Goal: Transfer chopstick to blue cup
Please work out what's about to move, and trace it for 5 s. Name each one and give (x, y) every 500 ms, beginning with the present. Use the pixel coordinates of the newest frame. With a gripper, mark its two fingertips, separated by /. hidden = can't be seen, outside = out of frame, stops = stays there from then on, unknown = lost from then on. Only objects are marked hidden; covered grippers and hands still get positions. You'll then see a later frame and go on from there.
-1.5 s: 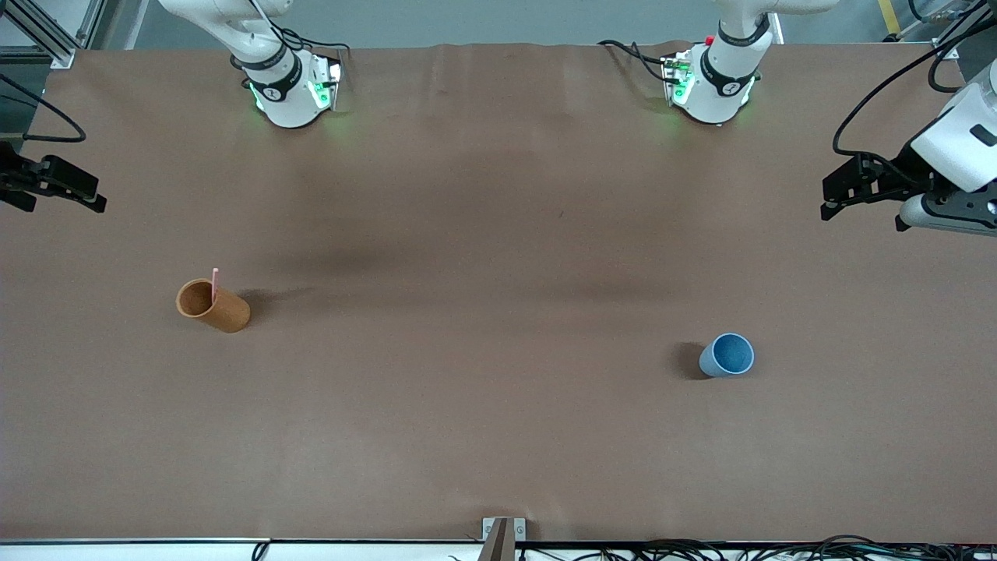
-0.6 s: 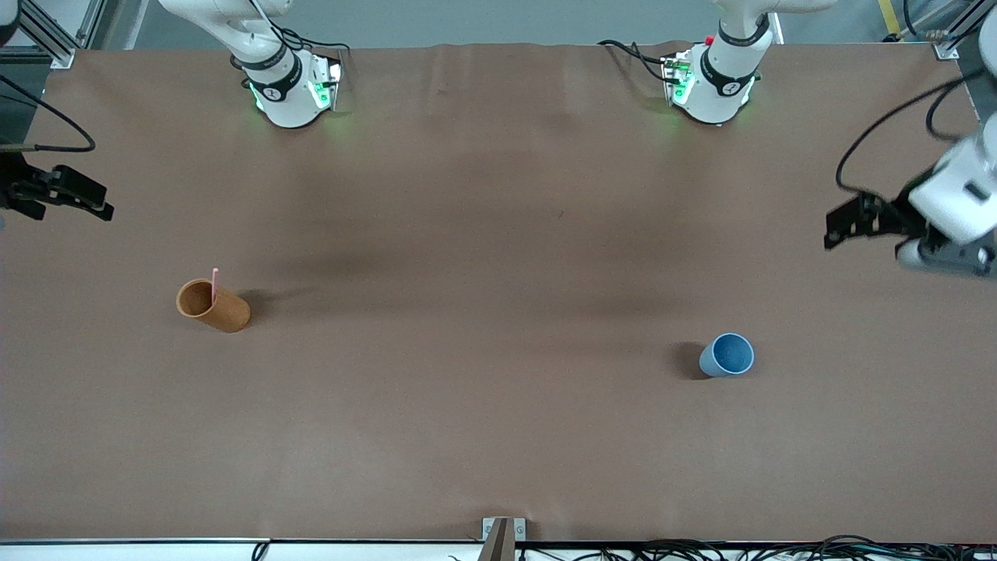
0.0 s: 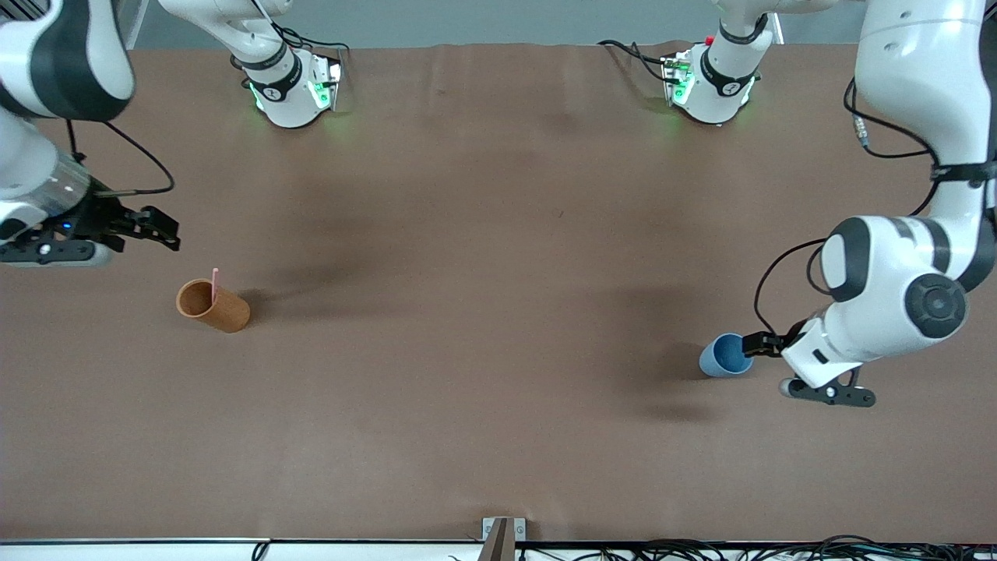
pink chopstick: (215, 295) (215, 295) (215, 295) (215, 295) (213, 296) (204, 298) (193, 295) (167, 268) (120, 243) (142, 235) (279, 240)
blue cup: (726, 355) (726, 355) (726, 355) (714, 352) (619, 315) (564, 297) (533, 288) stops
robot's left gripper: (750, 353)/(798, 360) (733, 353)/(778, 358) (736, 361)/(751, 362) (735, 363)/(737, 363) (633, 316)/(636, 316) (550, 283)/(553, 283) (549, 287)/(551, 287) (546, 288)/(554, 286) (543, 291)/(583, 284) (694, 320)/(749, 317) (774, 266)/(839, 273)
robot's right gripper: (122, 247)/(174, 246) (181, 264)/(222, 260) (189, 272)/(218, 267) (200, 276)/(221, 272) (201, 279)/(213, 276) (190, 282)/(195, 281) (155, 269)/(160, 269) (121, 246)/(127, 246) (55, 213)/(61, 214) (70, 211)/(76, 211) (228, 212)/(234, 213)

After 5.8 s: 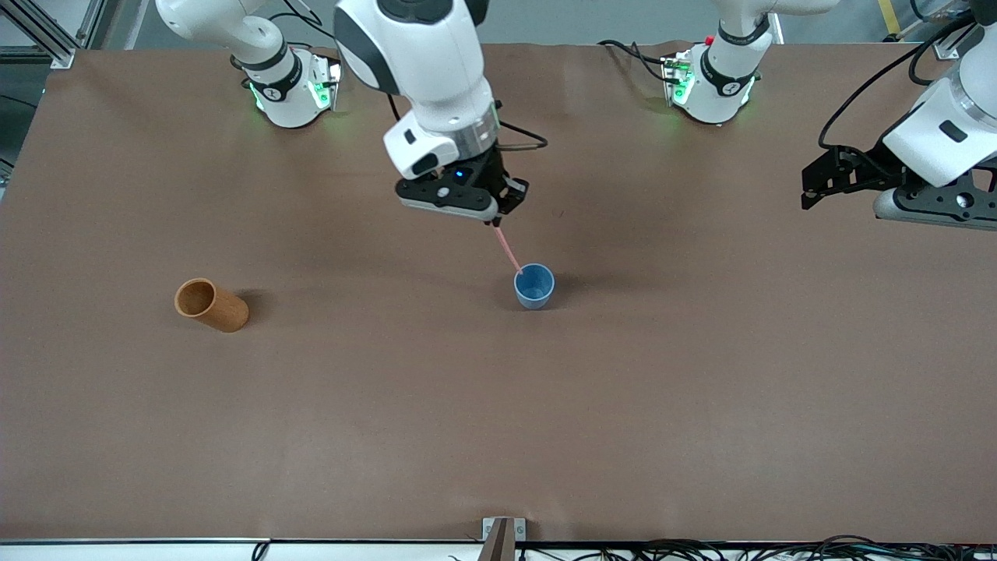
pink chopstick: (508, 249) (522, 252) (530, 258) (524, 265) (517, 267) stops
robot's right gripper: (492, 222)/(497, 223) (517, 222)/(522, 223) (522, 238)/(527, 239) (523, 237)/(532, 238) (472, 249)/(517, 257) (282, 231)/(342, 243) (171, 209)/(227, 225) (79, 212)/(134, 223) (5, 195)/(74, 201) (13, 167)/(86, 170) (21, 184)/(89, 186)

